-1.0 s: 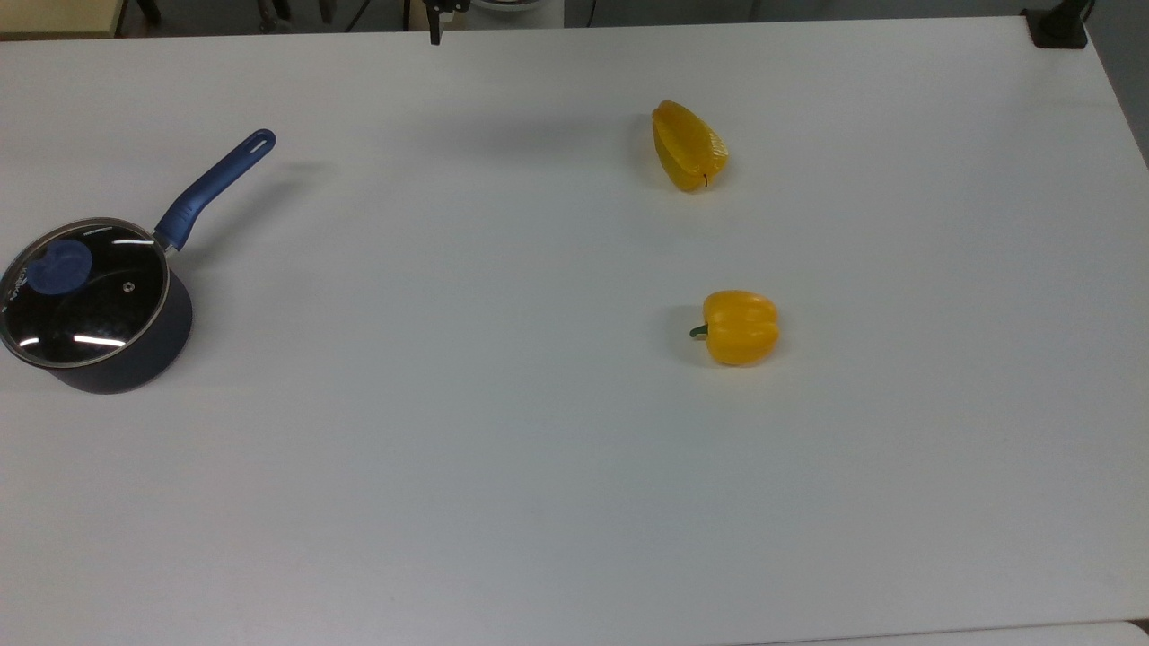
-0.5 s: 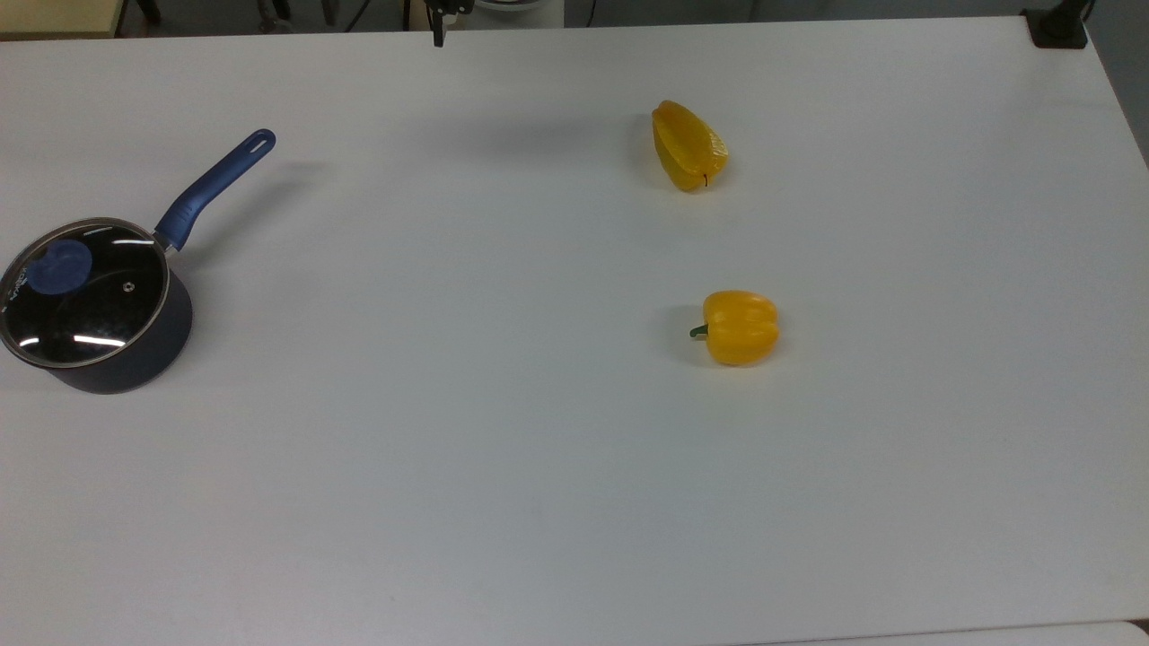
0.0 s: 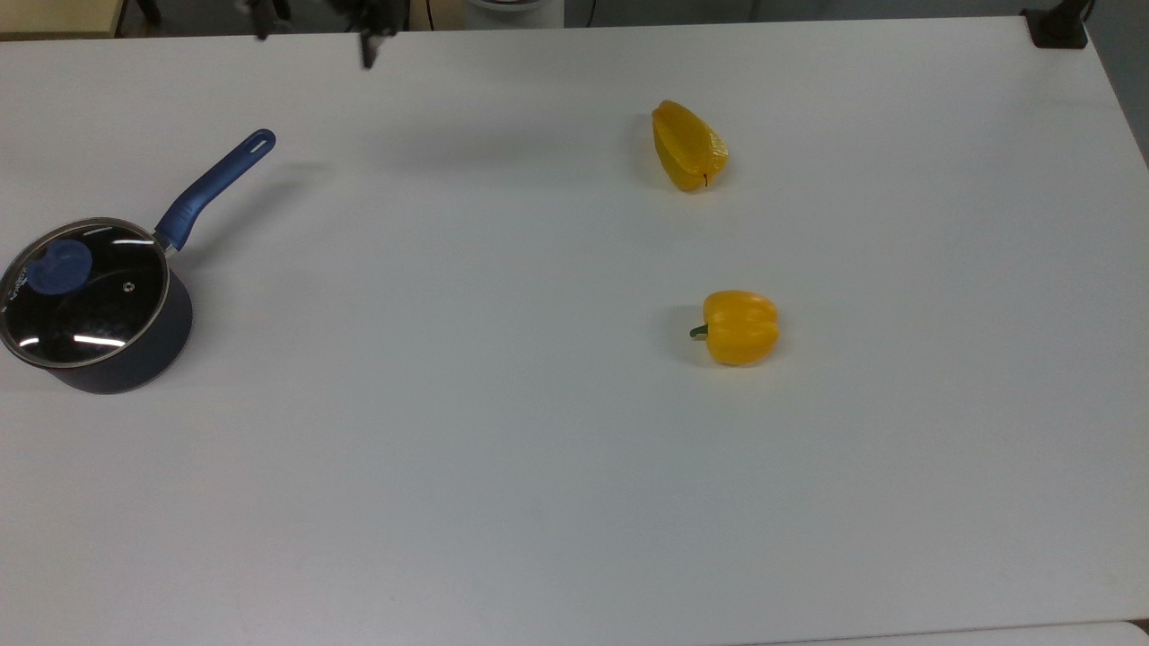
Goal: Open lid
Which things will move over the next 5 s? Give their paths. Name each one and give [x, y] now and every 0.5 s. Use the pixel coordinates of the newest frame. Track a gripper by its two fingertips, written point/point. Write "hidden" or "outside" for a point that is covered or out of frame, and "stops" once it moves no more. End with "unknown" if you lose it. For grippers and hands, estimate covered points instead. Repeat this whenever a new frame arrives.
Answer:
glass lid with blue knob: [83, 293] [83, 293] [83, 293] [83, 293] [83, 293] [83, 293] [80, 293] [144, 295] [327, 316] [487, 330] [525, 354]
gripper: [264, 46]/[357, 71] [93, 134]/[173, 172] [0, 217]/[65, 260] [13, 250]/[74, 292] [29, 260]/[87, 302] [41, 272]/[89, 307] [45, 279]/[82, 306] [46, 261]/[87, 288] [315, 311]/[367, 326] [469, 332]/[523, 338] [504, 365]/[557, 368]

